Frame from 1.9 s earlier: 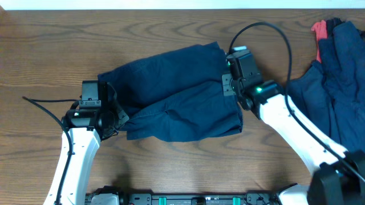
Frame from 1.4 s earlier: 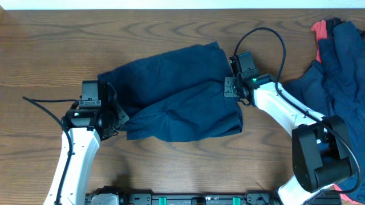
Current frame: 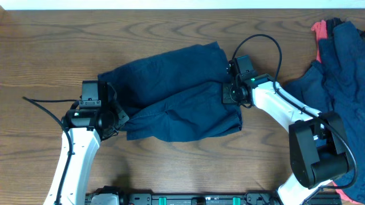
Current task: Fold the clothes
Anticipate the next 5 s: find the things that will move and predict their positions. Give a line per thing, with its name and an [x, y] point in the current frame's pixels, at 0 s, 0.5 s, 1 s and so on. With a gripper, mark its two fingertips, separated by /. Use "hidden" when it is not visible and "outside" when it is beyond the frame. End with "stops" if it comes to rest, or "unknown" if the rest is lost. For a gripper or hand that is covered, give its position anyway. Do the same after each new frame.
navy blue shorts: [177, 94] [176, 92] [174, 89] [173, 91] [171, 94] [171, 94] [171, 94] [174, 89] [176, 83] [177, 78] [174, 72]
robot's left gripper: [120, 120]/[120, 119] [118, 123]/[119, 123] [116, 127]/[116, 127] [117, 128]/[117, 128] [116, 128]/[117, 128] [116, 128]/[116, 127] [116, 128]/[116, 127] [115, 127]/[116, 127] [112, 117]/[113, 117] [109, 93]/[110, 93] [106, 71]/[107, 71]
robot's right gripper: [228, 96]/[228, 96] [240, 72]/[240, 72] [244, 73]/[244, 73] [243, 77]/[244, 77] [239, 84]/[245, 84] [230, 90]/[236, 90] [226, 95]/[228, 95] [228, 92]/[228, 92] [239, 53]/[239, 53] [239, 36]/[239, 36] [232, 29]/[232, 29]

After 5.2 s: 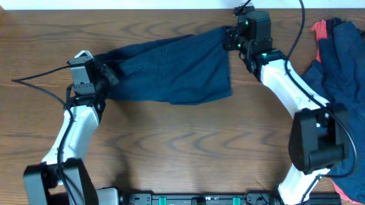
navy blue shorts: [173, 69] [164, 68] [163, 68] [163, 68] [162, 69] [181, 80] [195, 86] [197, 86] [198, 88] [199, 91] [191, 93]
robot's left gripper: [106, 71]/[108, 70] [88, 63]/[106, 49] [108, 87]/[123, 74] [111, 94]/[127, 81] [112, 98]/[128, 85] [119, 115]/[130, 106] [109, 100]/[128, 89] [116, 84]/[133, 76] [132, 85]/[147, 79] [143, 98]/[143, 98] [133, 97]/[134, 96]
robot's right gripper: [227, 28]/[227, 28] [214, 26]/[221, 25] [222, 58]/[237, 57] [217, 79]/[232, 79] [219, 87]/[223, 87] [240, 109]/[240, 109] [262, 105]/[263, 105] [267, 84]/[275, 87] [260, 86]/[267, 89] [257, 86]/[264, 88] [220, 88]/[220, 88]

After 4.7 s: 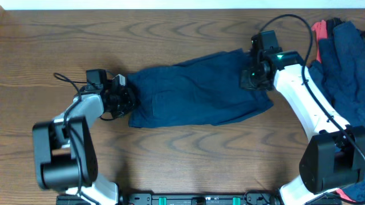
navy blue shorts: [199, 92] [185, 93] [174, 97] [170, 102] [173, 101] [177, 100] [183, 96] [189, 95] [192, 97] stops
robot's left gripper: [139, 103]/[139, 103] [130, 93]/[130, 92] [129, 93]/[130, 93] [137, 83]/[137, 83] [139, 84]/[139, 84] [140, 83]/[140, 83] [154, 75]/[154, 75] [176, 77]/[176, 77] [182, 78]/[183, 78] [187, 81]/[188, 81] [190, 84]/[191, 84]
robot's right gripper: [242, 83]/[244, 83] [206, 91]/[206, 91] [172, 116]/[172, 116] [151, 125]/[151, 125] [175, 108]/[177, 107] [213, 102]/[216, 102] [214, 110]/[216, 109] [205, 114]/[208, 113] [205, 113]/[208, 113] [220, 99]/[224, 99] [234, 97]/[237, 97]

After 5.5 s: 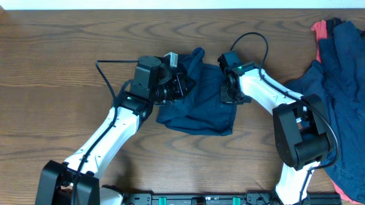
navy blue shorts: [197, 97] [200, 98] [201, 100] [202, 101] [202, 101] [201, 102] [199, 105] [197, 108] [197, 108] [192, 116] [194, 117]
robot's left gripper: [195, 82]/[196, 82] [207, 89]/[207, 89] [209, 96]/[215, 94] [188, 92]/[195, 90] [172, 99]/[179, 97] [168, 121]/[175, 118] [170, 146]/[176, 144] [174, 133]/[183, 131] [147, 90]/[165, 87] [149, 127]/[161, 123] [155, 134]/[169, 129]
robot's right gripper: [231, 100]/[234, 100] [229, 100]/[232, 100] [229, 101]/[232, 101] [246, 84]/[251, 85] [218, 98]/[223, 98] [216, 129]/[224, 129] [219, 123]/[227, 124] [226, 93]/[234, 93] [223, 96]/[233, 95] [217, 116]/[228, 115] [223, 99]/[234, 98]

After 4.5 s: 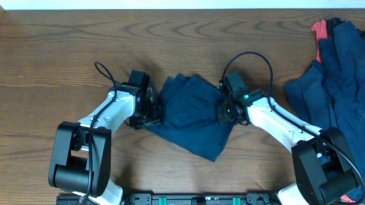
robot's left gripper: [149, 127]/[161, 123] [155, 134]/[169, 129] [157, 109]/[173, 106] [168, 108]/[183, 108] [178, 109]/[178, 109] [176, 102]/[177, 102] [172, 102]/[173, 102] stops
robot's right gripper: [217, 116]/[228, 115] [223, 99]/[234, 98] [223, 99]/[234, 99] [225, 99]/[237, 98] [232, 108]/[244, 108] [241, 110]/[251, 113] [235, 113]/[245, 116] [232, 113]/[242, 115] [231, 112]/[241, 113] [228, 112]/[238, 113] [227, 112]/[238, 111]

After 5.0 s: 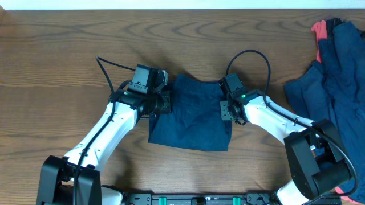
navy blue shorts: [192, 114] [191, 114] [189, 112] [188, 111] [187, 111] [186, 112] [186, 112] [185, 111] [201, 112] [207, 112] [211, 113]
robot's left gripper: [171, 103]/[171, 103] [169, 107]/[169, 107] [154, 104]/[155, 103] [149, 103]/[161, 101] [147, 105]/[171, 101] [150, 104]/[175, 101] [151, 104]/[175, 101] [151, 105]/[175, 102] [151, 105]/[175, 102] [156, 103]/[180, 100] [171, 102]/[192, 100]
robot's right gripper: [227, 112]/[238, 111] [227, 111]/[237, 110] [226, 110]/[237, 109] [226, 110]/[237, 109] [225, 110]/[236, 109] [216, 103]/[228, 101] [206, 107]/[218, 105] [206, 107]/[206, 107] [225, 107]/[226, 107] [231, 109]/[232, 109] [238, 112]/[239, 112]

